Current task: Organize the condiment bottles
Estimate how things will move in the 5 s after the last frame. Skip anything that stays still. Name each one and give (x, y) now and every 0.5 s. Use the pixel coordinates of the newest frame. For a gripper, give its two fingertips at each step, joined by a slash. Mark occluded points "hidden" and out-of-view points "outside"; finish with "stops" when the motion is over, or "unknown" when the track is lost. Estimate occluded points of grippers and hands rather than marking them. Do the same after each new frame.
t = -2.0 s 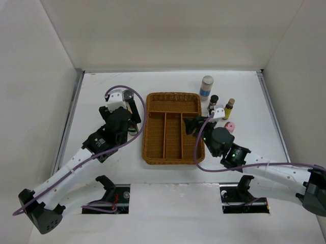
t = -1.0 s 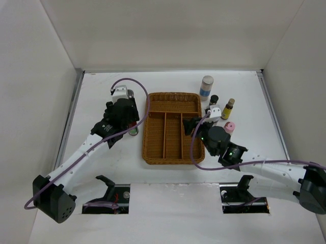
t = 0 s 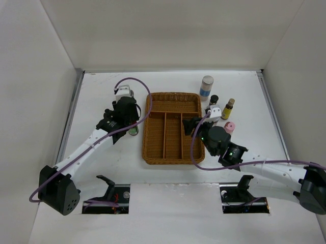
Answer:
green-label sauce bottle with yellow cap: (132, 124) (132, 124) (143, 103) (155, 94) (158, 95) stops
blue-label jar with silver lid: (206, 88) (206, 88) (206, 88) (206, 88) (206, 88) (206, 88) (206, 88) (206, 88) (206, 88) (194, 81) (178, 98)
robot's left gripper: (126, 113)/(134, 112) (126, 114)/(133, 113) (133, 89)/(140, 88) (153, 82)/(160, 82) (154, 85)/(167, 84) (138, 82)/(154, 79) (136, 118)/(149, 117) (140, 118)/(152, 118) (141, 118)/(152, 118) (138, 117)/(149, 116) (134, 116)/(145, 115)
robot's right gripper: (183, 119)/(193, 117) (183, 119)/(193, 117) (183, 119)/(193, 117) (184, 118)/(194, 116) (185, 117)/(194, 116) (191, 112)/(195, 112) (200, 82)/(215, 86) (203, 81)/(217, 84) (203, 82)/(213, 83) (189, 69)/(201, 69) (174, 91)/(185, 90)

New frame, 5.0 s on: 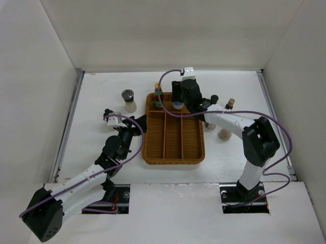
short jar with white lid: (212, 120) (212, 120) (212, 120) (212, 120) (212, 120) hidden (192, 104) hidden (188, 105) stops
robot's left gripper: (134, 116)/(145, 115) (134, 116)/(146, 115) (134, 116)/(146, 115) (135, 117)/(147, 116) (136, 117)/(147, 116) (136, 117)/(147, 116) (132, 116)/(143, 114) (129, 118)/(140, 115) (121, 101)/(135, 94) (122, 100)/(138, 94) (121, 99)/(135, 94)
robot's right gripper: (174, 91)/(185, 90) (168, 94)/(183, 93) (200, 96)/(203, 96) (208, 114)/(223, 117) (208, 115)/(219, 118) (203, 99)/(216, 101) (186, 98)/(198, 99) (183, 102)/(197, 102) (194, 94)/(205, 96) (192, 112)/(204, 113) (187, 113)/(200, 113)

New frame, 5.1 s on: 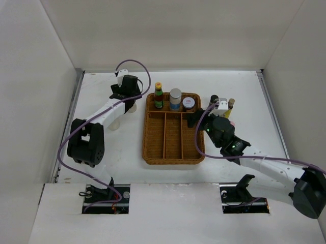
salt grinder with clear dark top: (129, 101) hidden (147, 106) (158, 117) stops
robot's left gripper: (122, 98)/(135, 94) (123, 93)/(136, 90) (142, 105)/(155, 104) (151, 111)/(164, 111) (146, 107)/(162, 107) (107, 118)/(123, 111) (105, 120)/(120, 113) (103, 119)/(115, 112) (113, 117)/(124, 112) (137, 122)/(149, 122) (151, 125)/(164, 127)
robot's right gripper: (186, 113)/(200, 113) (186, 114)/(200, 114) (187, 113)/(201, 114) (188, 113)/(201, 113) (188, 113)/(201, 113) (187, 113)/(201, 113) (186, 114)/(200, 114) (185, 114)/(200, 114) (185, 114)/(200, 114) (189, 113)/(198, 113) (198, 109)/(208, 110)

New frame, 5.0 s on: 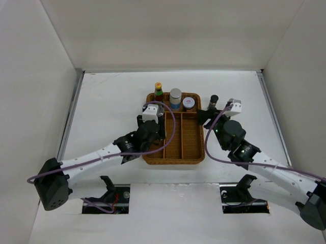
pink-capped spice jar: hidden (227, 131) (227, 131) (226, 131) (220, 122) (198, 121) (174, 124) stops
robot's left gripper: (151, 125)/(164, 127) (149, 126)/(161, 128) (150, 133)/(163, 136) (136, 120)/(154, 121) (120, 118)/(137, 114) (118, 121)/(133, 115) (119, 121)/(133, 115) stops
robot's right gripper: (198, 109)/(208, 110) (214, 111)/(228, 116) (224, 112)/(239, 119) (223, 119)/(237, 125) (223, 117)/(232, 120) (178, 114)/(187, 114) (169, 119)/(180, 118) (190, 97)/(199, 98) (207, 92)/(220, 96) (209, 92)/(221, 95) (209, 94)/(218, 97)

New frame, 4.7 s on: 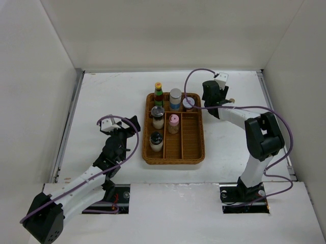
small black-capped pepper bottle: hidden hidden hidden (182, 126) (175, 138) (173, 142) stops
yellow-label bottle with tan cap: (228, 109) (228, 109) (228, 109) (228, 109) (228, 109) (228, 109) (228, 109) (228, 109) (228, 109) (214, 105) (197, 117)
robot's right gripper: (210, 94)/(220, 97) (209, 95)/(217, 97) (211, 97)/(218, 99) (190, 109)/(198, 109) (168, 135)/(175, 132) (166, 137)/(180, 132) (224, 95)/(237, 101) (228, 96)/(240, 100) (229, 100)/(234, 102) (217, 93)/(223, 95) (192, 111)/(198, 111)

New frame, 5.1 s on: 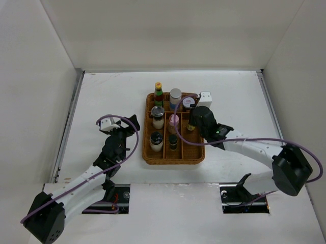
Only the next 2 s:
robot's left gripper: (119, 120)/(134, 114) (119, 120)/(134, 114) (116, 121)/(133, 113) (117, 126)/(135, 118) (114, 125)/(131, 116)
robot's right gripper: (191, 113)/(196, 112) (186, 112)/(197, 111) (198, 100)/(216, 102) (224, 113)/(225, 114) (220, 111)/(229, 117)

